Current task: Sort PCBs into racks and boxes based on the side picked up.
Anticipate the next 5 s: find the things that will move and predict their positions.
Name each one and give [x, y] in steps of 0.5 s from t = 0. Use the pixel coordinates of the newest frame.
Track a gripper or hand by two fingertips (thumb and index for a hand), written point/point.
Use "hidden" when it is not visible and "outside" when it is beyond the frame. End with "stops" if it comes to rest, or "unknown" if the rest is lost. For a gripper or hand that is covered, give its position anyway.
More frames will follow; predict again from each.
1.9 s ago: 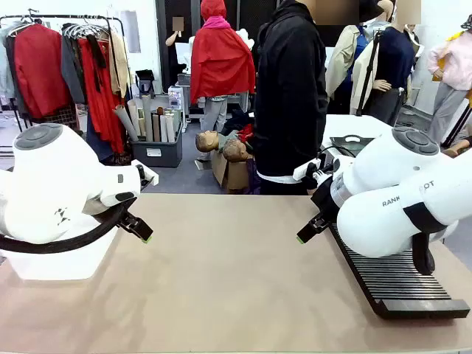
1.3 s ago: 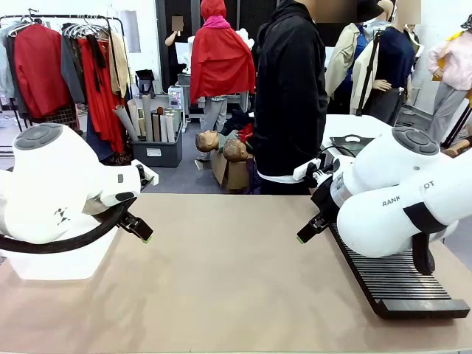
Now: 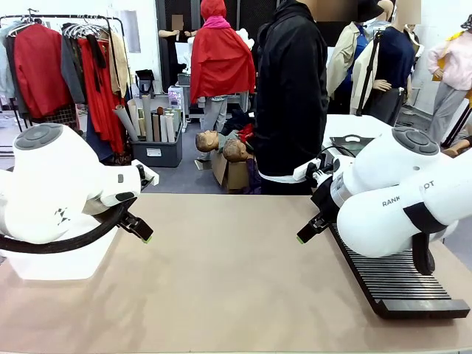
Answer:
green circuit board: hidden hidden hidden hidden hidden [336, 142] [282, 154] [227, 161] [226, 159] [225, 157] [224, 154]
green circuit board: hidden hidden hidden hidden hidden [337, 136] [306, 147] [268, 159] [266, 162] [264, 166] [261, 170]
black tray: [360, 153] [360, 153] hidden [360, 153] [356, 142] [337, 139] [299, 150] [251, 162] [247, 165] [243, 169] [240, 172]
hand on the left: outside outside outside [392, 160]/[387, 167] outside [332, 145]/[327, 151] [261, 153]/[257, 160] [195, 156]/[190, 163] [205, 153]/[199, 160] [216, 151]/[207, 157] [226, 148]/[216, 153]
hand on the right: outside outside outside outside [338, 124]/[347, 122] [333, 127]/[344, 126] [316, 139]/[328, 142] [299, 156]/[310, 156] [297, 159]/[304, 162] [295, 163]/[298, 168] [293, 167]/[292, 175]
robot's left gripper: [147, 240]/[123, 224] [146, 229]/[121, 215] [144, 213]/[119, 204] [127, 187]/[104, 184] [115, 181]/[92, 182] [99, 164]/[79, 168] [67, 154]/[51, 161] [52, 151]/[40, 157] [43, 144]/[31, 151] [44, 144]/[33, 152] [43, 139]/[32, 148]
robot's right gripper: [322, 223]/[300, 239] [323, 216]/[300, 231] [320, 198]/[296, 210] [330, 170]/[304, 173] [360, 163]/[334, 161] [390, 158]/[365, 153] [416, 156]/[395, 148] [440, 160]/[425, 153] [443, 164]/[428, 157] [442, 163]/[428, 155] [434, 156]/[421, 148]

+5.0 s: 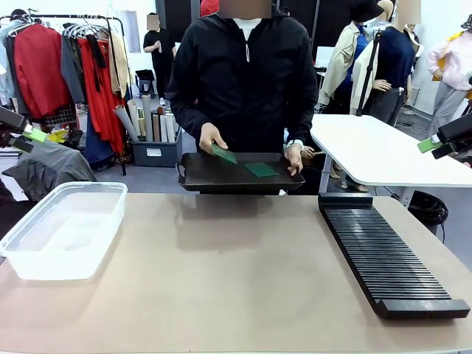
green circuit board: [224, 154] [234, 150] [235, 162] [232, 167] [232, 166] [232, 167] [234, 171] [233, 175] stops
green circuit board: [261, 170] [257, 171] [254, 173] [251, 173] [253, 175] [255, 176] [259, 177] stops
black tray: [240, 172] [236, 175] [234, 177] [232, 178] [232, 179] [233, 180] [237, 181] stops
hand on the left: [226, 148]/[216, 153] [237, 143]/[226, 149] [238, 151]/[226, 156] [235, 157]/[223, 161] [235, 154]/[223, 160] [235, 156]/[223, 161] [238, 159]/[225, 163] [237, 162]/[224, 166] stops
hand on the right: [293, 167]/[292, 175] [288, 167]/[288, 176] [285, 169]/[285, 177] [282, 170]/[282, 178] [283, 171]/[283, 179] [284, 172]/[284, 180] [288, 174]/[288, 183] stops
robot's left gripper: [43, 139]/[32, 148] [42, 138]/[31, 146] [42, 139]/[31, 147] [42, 139]/[31, 147] [43, 139]/[33, 148] [73, 147]/[66, 164] [105, 160]/[100, 185] [133, 157]/[131, 183] [157, 158]/[158, 184] [177, 165]/[180, 190] [202, 168]/[204, 193]

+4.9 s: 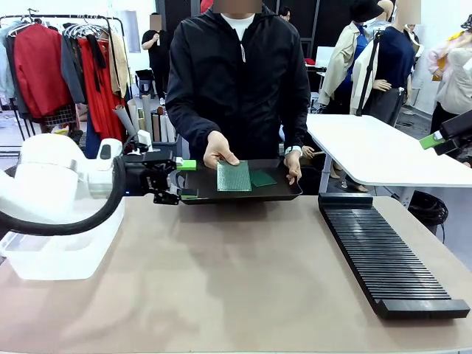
hand on the left: [238, 163]/[225, 167] [238, 166]/[225, 170] [240, 168]/[226, 172] [240, 171]/[227, 174] [240, 171]/[226, 175] [240, 170]/[226, 173] [240, 169]/[226, 173] [239, 166]/[224, 171] [207, 163]/[196, 174] [183, 162]/[177, 177] [182, 163]/[177, 177]
robot's left gripper: [196, 168]/[198, 192] [219, 171]/[218, 195] [233, 173]/[230, 197] [232, 175]/[228, 197] [235, 180]/[233, 191] [235, 186]/[235, 186] stops

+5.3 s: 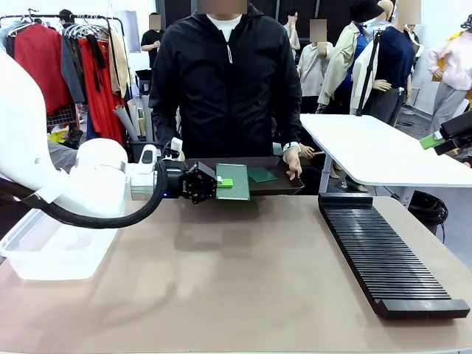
green circuit board: [232, 181] [194, 166] [152, 155] [105, 163] [80, 176] [75, 196] [78, 219] [81, 227] [80, 237] [79, 242] [79, 242]
hand on the left: [183, 164]/[178, 178] [184, 171]/[180, 179] [185, 173]/[183, 180] [185, 170]/[185, 179] stops
hand on the right: [291, 172]/[291, 179] [295, 173]/[295, 181] [297, 173]/[298, 181] [298, 173]/[299, 181] [299, 173]/[299, 181] [299, 173]/[299, 181] [299, 173]/[299, 181] [301, 171]/[303, 181] [283, 165]/[298, 176] [254, 159]/[281, 168] [253, 155]/[274, 162]
robot's left gripper: [230, 184]/[230, 185] [191, 167]/[191, 168] [149, 155]/[149, 156] [100, 165]/[100, 165] [74, 177]/[73, 177] [72, 199]/[71, 199] [78, 221]/[77, 221] [82, 224]/[78, 224] [89, 218]/[71, 222] [87, 196]/[58, 197] [88, 191]/[58, 192]

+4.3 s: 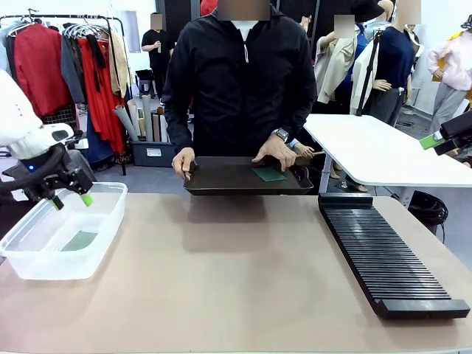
green circuit board: [269, 174] [265, 169] [261, 164] [257, 159] [246, 161] [241, 165] [241, 166] stops
black tray: [249, 176] [247, 174] [246, 173] [245, 172] [242, 172] [239, 173] [239, 173] [240, 174] stops
hand on the left: [187, 170]/[188, 179] [185, 170]/[187, 179] [184, 170]/[186, 179] [183, 170]/[185, 178] [180, 170]/[182, 178] [177, 171]/[180, 179] [176, 171]/[179, 179] [177, 171]/[180, 179] [179, 171]/[182, 179] stops
hand on the right: [254, 161]/[283, 170] [253, 157]/[277, 165] [253, 152]/[270, 159] [252, 148]/[263, 153] [242, 151]/[252, 156] [236, 154]/[248, 157] [237, 155]/[248, 158] [238, 157]/[249, 161] [239, 159]/[250, 163] [241, 158]/[251, 162] [241, 155]/[252, 160]
robot's left gripper: [89, 204]/[63, 207] [88, 189]/[58, 190] [88, 192]/[58, 193] [88, 192]/[58, 193] [103, 175]/[78, 185] [110, 145]/[97, 168] [101, 126]/[98, 155] [101, 121]/[100, 151] [101, 122]/[99, 151] [101, 122]/[99, 151] [110, 126]/[110, 156]

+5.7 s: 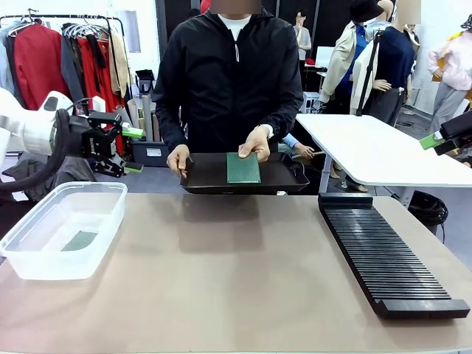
robot's left gripper: [142, 137]/[142, 167] [151, 146]/[155, 175] [174, 158]/[175, 187] [196, 161]/[199, 190] [212, 161]/[215, 189] [225, 164]/[227, 191] [236, 165]/[237, 190] [242, 161]/[243, 185] [246, 168]/[246, 183] [248, 174]/[248, 177] [248, 176]/[248, 176]

